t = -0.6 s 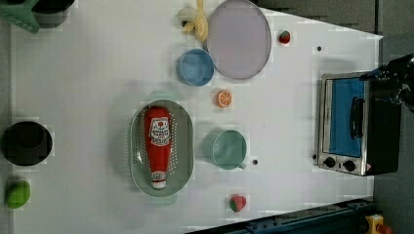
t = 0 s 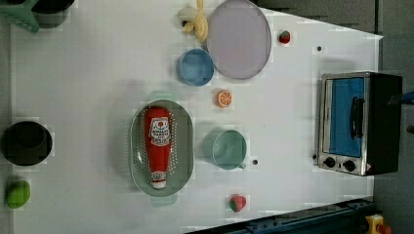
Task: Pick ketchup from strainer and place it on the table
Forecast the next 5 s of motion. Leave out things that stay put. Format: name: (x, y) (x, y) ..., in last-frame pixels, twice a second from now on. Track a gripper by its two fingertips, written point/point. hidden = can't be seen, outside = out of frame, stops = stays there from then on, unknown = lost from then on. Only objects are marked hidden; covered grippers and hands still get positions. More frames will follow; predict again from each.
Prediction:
red ketchup bottle: (158, 145) (158, 145) (158, 145) (158, 145) (158, 145) (158, 145) (157, 144) (158, 147) (179, 153) (242, 130) (306, 108)
black robot gripper: (389, 101)/(408, 129) (306, 123)/(319, 134) (230, 141)/(240, 141) (175, 148)/(187, 153) (155, 153)/(172, 155) (150, 146)/(171, 148) (146, 135)/(169, 137) (148, 138)/(167, 140) (168, 139)/(187, 142) (234, 115)/(251, 119) (300, 92)/(316, 96)

